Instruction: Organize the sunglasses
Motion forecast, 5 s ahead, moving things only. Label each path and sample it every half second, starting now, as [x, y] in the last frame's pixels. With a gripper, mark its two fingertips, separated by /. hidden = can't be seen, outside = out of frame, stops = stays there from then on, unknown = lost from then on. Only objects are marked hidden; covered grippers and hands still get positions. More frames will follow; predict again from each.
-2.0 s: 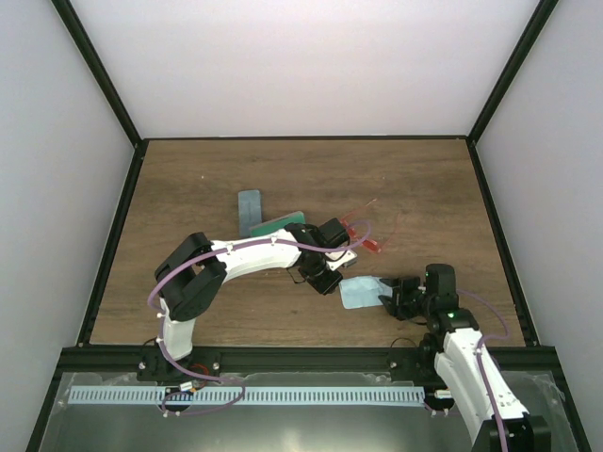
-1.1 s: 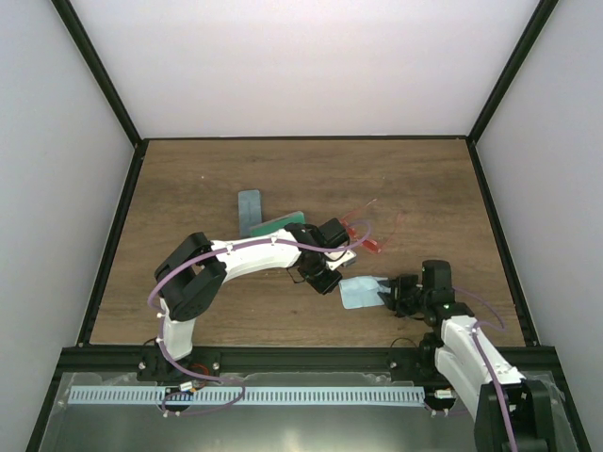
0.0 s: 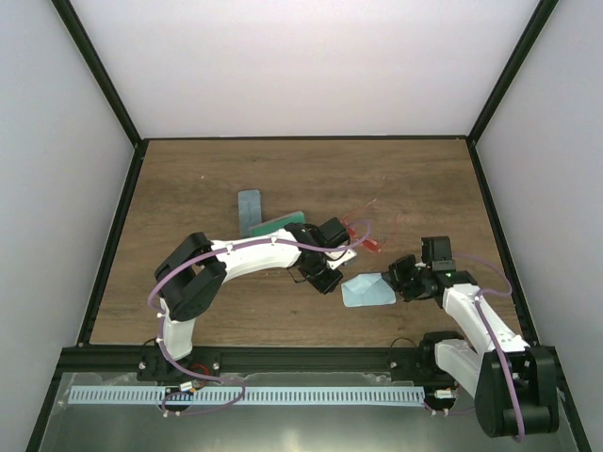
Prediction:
left gripper: [340, 283]/[343, 280] [343, 284]/[347, 280] [344, 283]/[348, 280] [345, 283]/[348, 279] [340, 280]/[344, 276] [322, 268]/[328, 263] [312, 262]/[320, 256] [310, 261]/[319, 256] [306, 262]/[315, 257] stops
right gripper: [382, 273]/[383, 277] [382, 265]/[383, 268] [383, 271]/[384, 275] [380, 259]/[382, 264] [377, 238]/[383, 249] [367, 262]/[374, 272] [361, 276]/[369, 285] [358, 278]/[366, 286] [357, 280]/[363, 286] [357, 272]/[361, 276] [351, 255]/[358, 261]

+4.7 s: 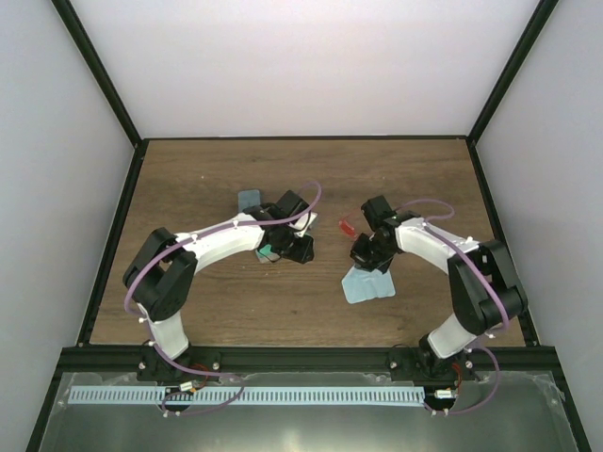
light blue cleaning cloth: [368, 282] [366, 278] [366, 278] [366, 278] [358, 282] [350, 287] stops
left gripper: [304, 263]/[313, 258] [305, 263]/[316, 259] [356, 287]/[365, 284] [358, 299]/[365, 297] [347, 303]/[353, 301] [337, 303]/[344, 301] [343, 285]/[353, 279] [315, 275]/[324, 268] [313, 278]/[321, 270] [315, 276]/[323, 270] [321, 272]/[329, 267]
right gripper: [355, 265]/[359, 268] [348, 246]/[358, 254] [383, 252]/[390, 261] [392, 254]/[399, 263] [393, 256]/[399, 264] [391, 256]/[398, 265] [377, 253]/[385, 262] [364, 262]/[374, 270] [362, 261]/[372, 269] stops

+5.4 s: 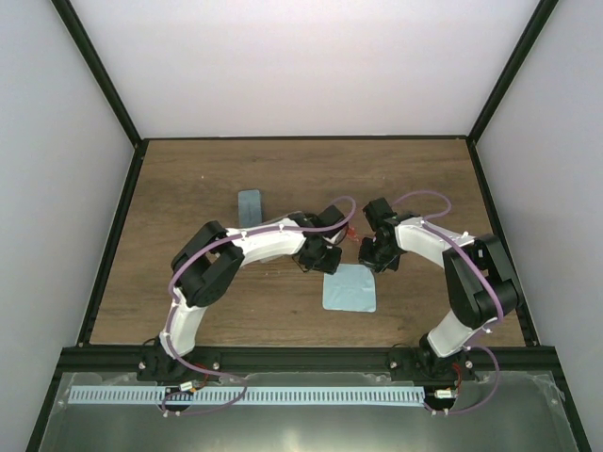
left gripper: [326, 274]/[335, 271] [326, 271]/[337, 268] [326, 269]/[336, 266] [327, 271]/[331, 269] [327, 269]/[330, 267] [329, 268]/[332, 266] [329, 268]/[332, 267] [326, 273]/[330, 271] [325, 279]/[329, 277] [325, 282]/[329, 280] [325, 284]/[329, 282]
right gripper: [364, 264]/[367, 267] [364, 264]/[367, 267] [364, 263]/[367, 267] [364, 263]/[368, 267] [365, 264]/[368, 267] [365, 265]/[369, 269] [366, 269]/[369, 273] [366, 273]/[369, 277] [367, 282]/[371, 285] [367, 287]/[371, 291] [367, 291]/[371, 295]

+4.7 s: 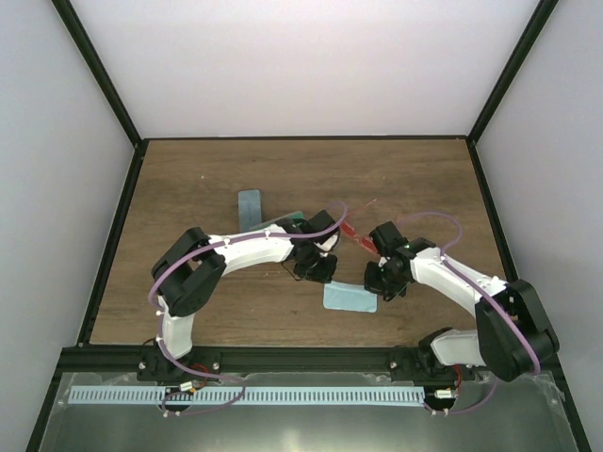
right gripper: [367, 289]/[371, 293] [367, 292]/[371, 296] [367, 295]/[371, 299] [367, 297]/[371, 301] [364, 297]/[370, 301] [362, 297]/[369, 301] [359, 294]/[369, 298] [357, 288]/[370, 293] [362, 297]/[374, 302] [365, 301]/[373, 306] [366, 301]/[370, 305]

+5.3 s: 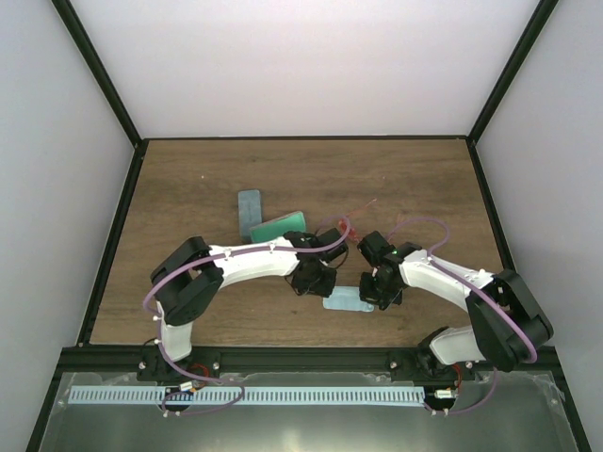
light blue cleaning cloth: [349, 299] [349, 299] [349, 299] [348, 296] [341, 283] [319, 254] [298, 227] [286, 229] [290, 241] [290, 250] [289, 254]
left gripper: [322, 298]/[332, 293] [324, 303]/[334, 298] [327, 302]/[337, 298] [331, 298]/[335, 295] [323, 286]/[327, 283] [303, 260]/[307, 256] [282, 235]/[286, 232] [269, 238]/[273, 235] [269, 250]/[273, 246] [269, 259]/[273, 255] [269, 263]/[272, 260]
right gripper: [366, 301]/[370, 305] [366, 301]/[370, 305] [366, 301]/[370, 305] [364, 299]/[368, 303] [356, 284]/[361, 287] [335, 252]/[340, 255] [313, 221]/[318, 224] [302, 224]/[306, 227] [304, 234]/[309, 236] [307, 242]/[312, 246] [308, 245]/[313, 248]

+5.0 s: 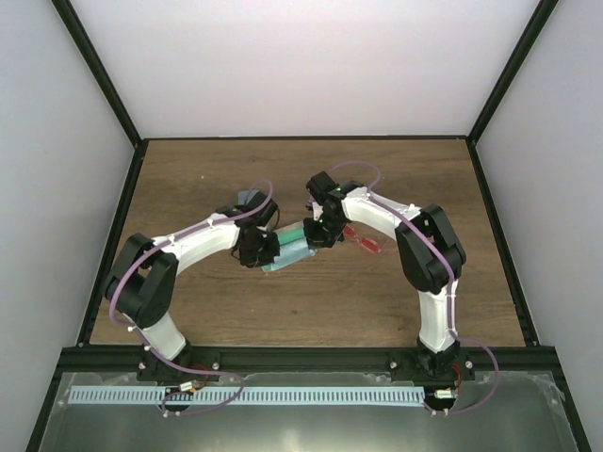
left gripper: [269, 264]/[272, 260] [267, 260]/[270, 256] [268, 260]/[272, 256] [269, 261]/[272, 257] [268, 263]/[273, 257] [270, 261]/[278, 252] [283, 246]/[293, 240] [296, 230]/[309, 228] [310, 227]/[322, 226] [323, 231]/[334, 230] [336, 236]/[346, 234]
right gripper: [308, 245]/[313, 249] [303, 241]/[308, 244] [303, 240]/[307, 243] [303, 241]/[308, 244] [303, 242]/[309, 245] [309, 239]/[319, 244] [336, 232]/[349, 240] [363, 225]/[378, 237] [373, 226]/[388, 238] [372, 232]/[385, 242] [371, 238]/[382, 246]

